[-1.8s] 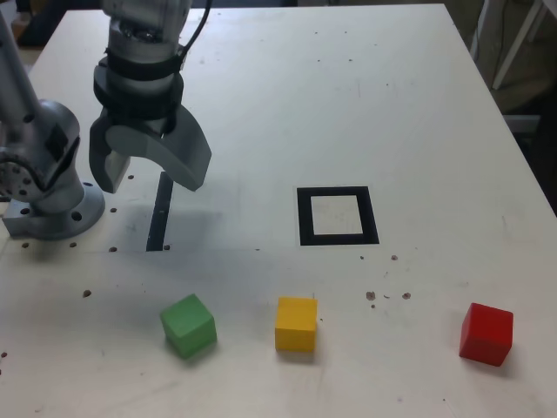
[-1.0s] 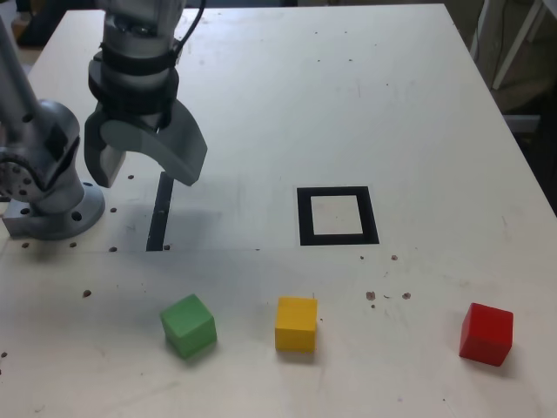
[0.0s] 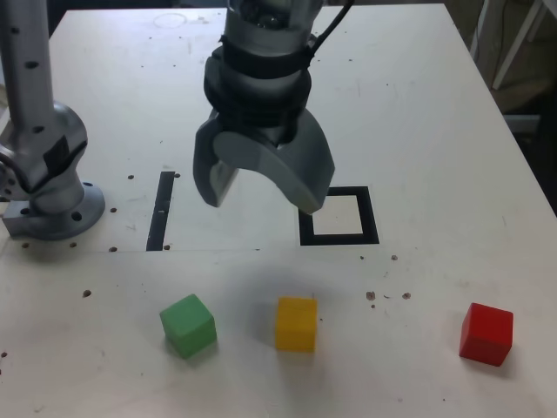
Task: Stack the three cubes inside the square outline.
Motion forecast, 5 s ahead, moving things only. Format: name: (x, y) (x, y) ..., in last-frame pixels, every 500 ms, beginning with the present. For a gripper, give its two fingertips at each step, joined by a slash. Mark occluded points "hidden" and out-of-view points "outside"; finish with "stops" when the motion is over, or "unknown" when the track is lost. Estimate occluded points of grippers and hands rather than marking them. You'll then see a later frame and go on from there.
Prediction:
red cube: (486, 334) (486, 334) (486, 334) (486, 334) (486, 334) (486, 334) (486, 334) (482, 335) (443, 299) (371, 206) (333, 184)
gripper: (311, 224)/(227, 191) (412, 243)/(316, 211) (493, 286)/(385, 256) (529, 320)/(422, 289) (548, 352)/(445, 320) (536, 367)/(452, 340) (499, 357)/(461, 345) (496, 359)/(462, 349) (459, 324)/(426, 313) (388, 227)/(357, 220) (324, 173)/(295, 172)

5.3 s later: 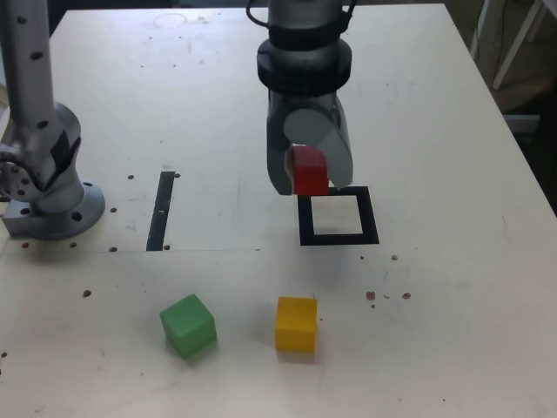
red cube: (310, 171) (332, 185) (336, 195) (343, 204) stops
yellow cube: (296, 324) (296, 324) (296, 324) (296, 324) (296, 324) (296, 324) (296, 324) (296, 324) (296, 324) (291, 325) (291, 295)
gripper: (328, 186)/(299, 186) (347, 201)/(320, 202) (351, 210)/(324, 211) (398, 212)/(325, 212) (393, 213)/(317, 213) (362, 185)/(279, 180) (349, 251)/(254, 239) (347, 313)/(254, 296) (331, 350)/(256, 333) (298, 343)/(268, 336) (302, 344)/(271, 337)

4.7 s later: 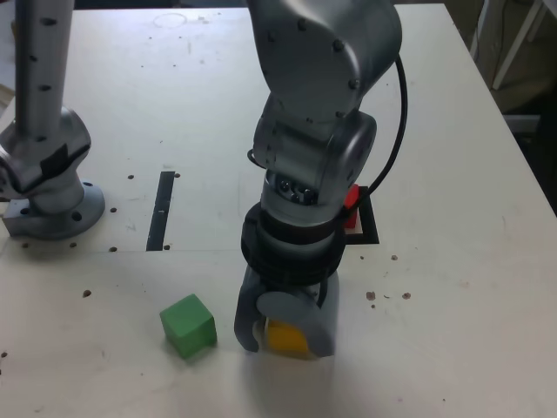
yellow cube: (290, 325) (293, 275) (303, 218) (324, 164) (339, 169) (346, 174) (343, 177) (342, 181) stops
gripper: (299, 343)/(268, 336) (299, 333)/(268, 325) (317, 229)/(286, 224) (343, 178)/(314, 175) (358, 187)/(330, 183) (357, 195)/(330, 191) (355, 198)/(328, 194) (395, 206)/(319, 193) (393, 188)/(313, 177) (326, 200)/(243, 170) (244, 276)/(173, 219)

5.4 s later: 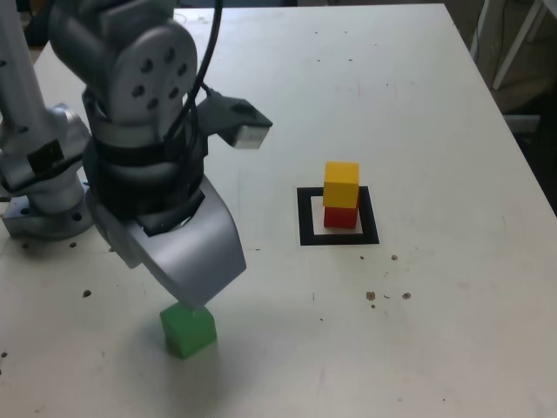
green cube: (189, 326) (189, 326) hidden hidden hidden (233, 238) (289, 174) (323, 143) (334, 146) (343, 149) (346, 154)
gripper: (219, 316)/(155, 253) (211, 353)/(152, 289) (208, 369)/(159, 312) (202, 346)/(177, 321) (193, 332)/(175, 313) (233, 267)/(212, 251) (318, 180)/(291, 171) (341, 145)/(316, 137) (354, 159)/(329, 151) (359, 165)/(331, 156) (404, 182)/(325, 155)

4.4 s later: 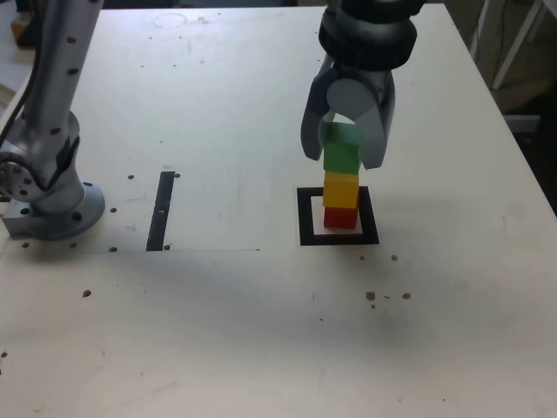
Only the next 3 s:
green cube: (342, 148) (346, 153) (349, 158) stops
gripper: (355, 163)/(331, 155) (407, 181)/(328, 155) (401, 168)/(321, 143) (312, 141)/(231, 118) (242, 186)/(165, 166) (209, 224)/(135, 204) unknown

